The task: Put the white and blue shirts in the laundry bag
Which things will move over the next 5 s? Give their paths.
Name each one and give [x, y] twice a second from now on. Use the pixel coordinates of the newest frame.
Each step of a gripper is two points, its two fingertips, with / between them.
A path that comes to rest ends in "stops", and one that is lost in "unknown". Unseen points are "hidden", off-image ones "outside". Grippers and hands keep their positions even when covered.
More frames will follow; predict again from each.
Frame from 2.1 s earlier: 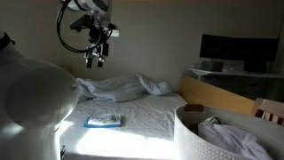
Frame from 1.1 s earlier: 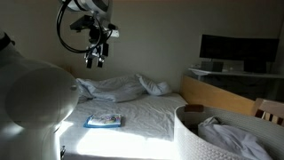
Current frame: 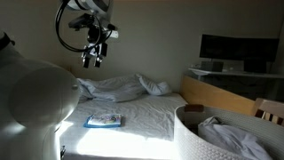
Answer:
gripper: [97, 67]/[87, 68] [96, 67]/[85, 68] [90, 64]/[81, 67] [87, 27]/[84, 37] outside/[94, 12] outside/[93, 13] outside/[93, 13] outside/[94, 14] [113, 24]/[108, 35] [122, 48]/[116, 57] [122, 46]/[117, 56]

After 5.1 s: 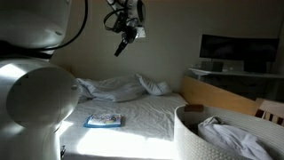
gripper: [122, 46]/[117, 56] [122, 47]/[117, 56] [124, 57]/[119, 65] [124, 60]/[119, 66] [122, 75]/[116, 75] [119, 88]/[111, 86] [119, 88]/[112, 86] [111, 99]/[105, 95] [114, 113]/[109, 108] [133, 117]/[128, 112] [116, 122]/[112, 116]

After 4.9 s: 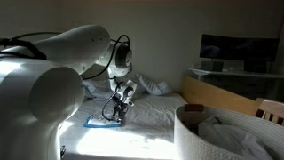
white shirt with colorful print: [105, 119] [105, 119] [105, 119] [105, 119] [105, 119] [104, 116] [102, 113] [101, 109] [100, 100] [102, 89] [106, 83]
gripper: [118, 122]/[114, 116] [112, 123]/[108, 117] [109, 125]/[105, 119] [114, 125]/[110, 119] [114, 125]/[110, 120] [113, 122]/[112, 120] [112, 121]/[111, 119] [108, 106]/[106, 105] [105, 93]/[103, 91] [110, 81]/[108, 79] [121, 71]/[119, 70]

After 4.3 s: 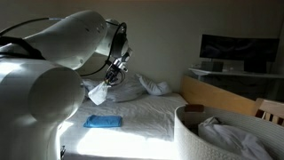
white shirt with colorful print: [101, 92] [105, 85] [108, 79] [113, 73] [134, 70] [155, 68] [174, 63] [188, 58] [194, 64] [205, 75] [223, 87]
gripper: [107, 85]/[105, 83] [117, 74]/[115, 72] [118, 64]/[116, 62] [119, 65]/[117, 63] [137, 68]/[135, 67] [159, 64]/[157, 63] [179, 53]/[177, 52] [191, 45]/[189, 44] [192, 50]/[191, 49] [209, 63]/[207, 62] [228, 78]/[227, 76]

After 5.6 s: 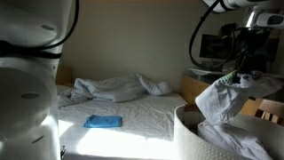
white shirt with colorful print: [232, 95] [233, 134] stops
gripper: [237, 83]/[235, 81] [237, 82]/[233, 78] [235, 80]/[229, 75] [236, 80]/[224, 74] [235, 81]/[220, 75] [228, 85]/[215, 79] [206, 80]/[193, 74] [183, 77]/[170, 71] [159, 82]/[146, 75] [157, 82]/[144, 75] [151, 81]/[137, 76]

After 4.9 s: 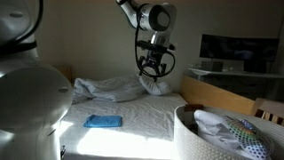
gripper: [155, 82]/[141, 76] [139, 81]/[125, 77] [128, 87]/[116, 84] [127, 89]/[115, 86] [126, 93]/[114, 91] [122, 101]/[110, 99] [121, 109]/[110, 108] [119, 120]/[109, 121] [118, 122]/[108, 122] [120, 124]/[110, 124] [121, 121]/[112, 120]

